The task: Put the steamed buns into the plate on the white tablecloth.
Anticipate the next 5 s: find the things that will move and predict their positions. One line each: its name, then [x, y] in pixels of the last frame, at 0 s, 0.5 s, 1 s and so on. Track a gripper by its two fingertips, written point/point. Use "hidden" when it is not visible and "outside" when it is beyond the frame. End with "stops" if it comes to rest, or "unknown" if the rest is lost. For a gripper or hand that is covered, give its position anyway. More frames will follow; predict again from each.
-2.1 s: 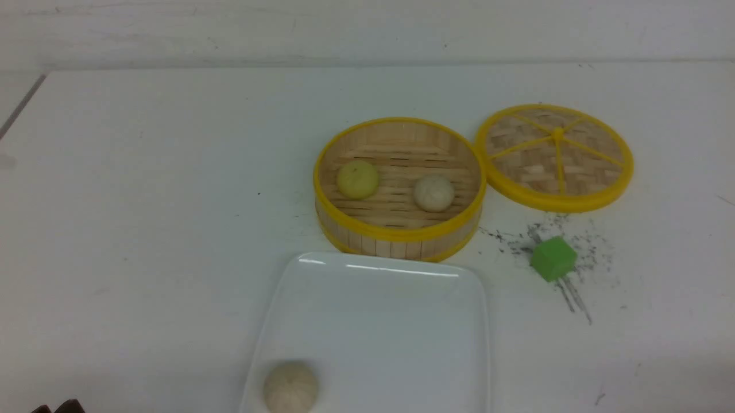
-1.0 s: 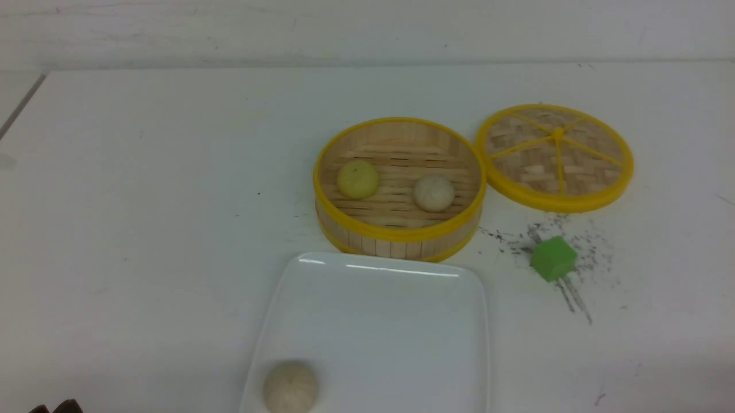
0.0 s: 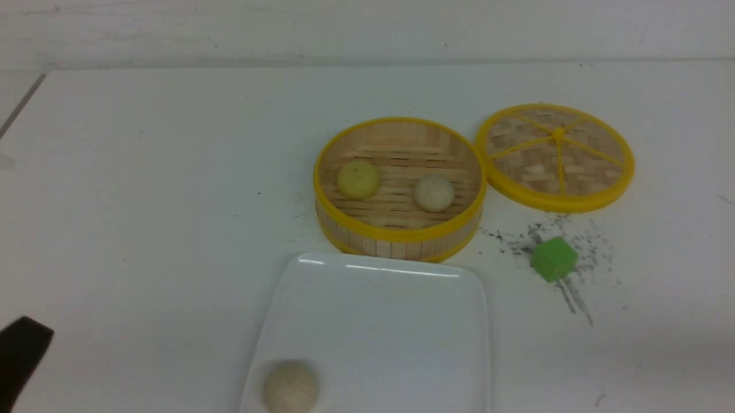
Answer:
white steamed bun: [434, 193] [434, 193] [434, 193] [434, 193] [433, 205] [427, 271] [414, 348] stops
yellow steamed bun: [358, 179] [358, 179] [358, 179] [358, 179] [358, 179] [358, 179] [358, 179] [358, 179] [358, 179] [357, 179] [341, 190]
robot's left gripper: [40, 344]/[42, 340] outside [144, 393]/[153, 389] [133, 392]/[168, 374] [133, 386]/[168, 369] [133, 375]/[167, 357] [131, 291]/[166, 276] [224, 226]/[253, 221] [333, 173]/[359, 173] [351, 173]/[372, 173] [349, 82]/[350, 82]
robot's right gripper: outside [713, 330]/[714, 330] [484, 221]/[503, 220] [425, 181]/[452, 172] [434, 180]/[436, 179] [425, 294]/[428, 292] [402, 330]/[435, 308] [655, 275]/[655, 275] [720, 354]/[720, 354] [700, 352]/[701, 351] [697, 352]/[698, 351]

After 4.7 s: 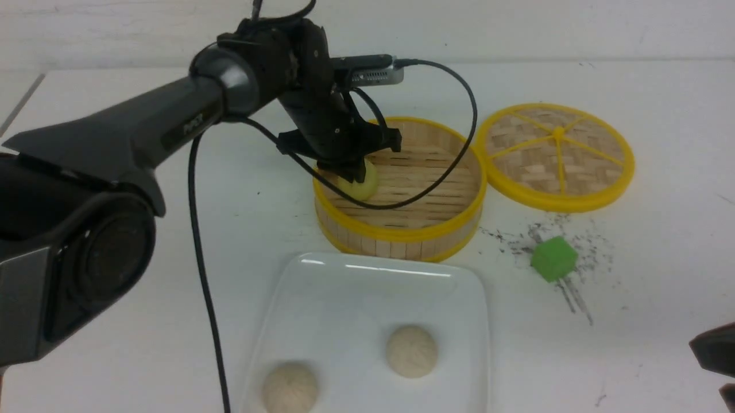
yellow steamed bun: [357, 179] [331, 198] [328, 264] [335, 322] stops
robot's left gripper: [359, 176]/[363, 176] [318, 26]/[320, 26] [333, 313]/[337, 314] [327, 297]/[357, 300] [332, 245]/[342, 246] [328, 245]/[328, 245] [324, 242]/[325, 242] [313, 234]/[315, 234] [191, 182]/[194, 183] [147, 313]/[149, 313] [183, 324]/[184, 324]
robot's right gripper: [697, 353]/[698, 352] [696, 353]/[698, 352] [699, 358]/[701, 356] outside outside outside outside outside outside stops

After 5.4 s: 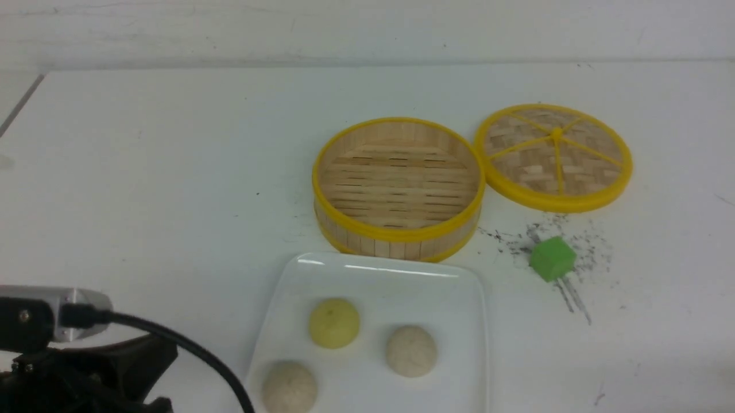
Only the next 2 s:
robot's left gripper: [169, 343]/[171, 344] [59, 403]/[63, 403] outside outside outside

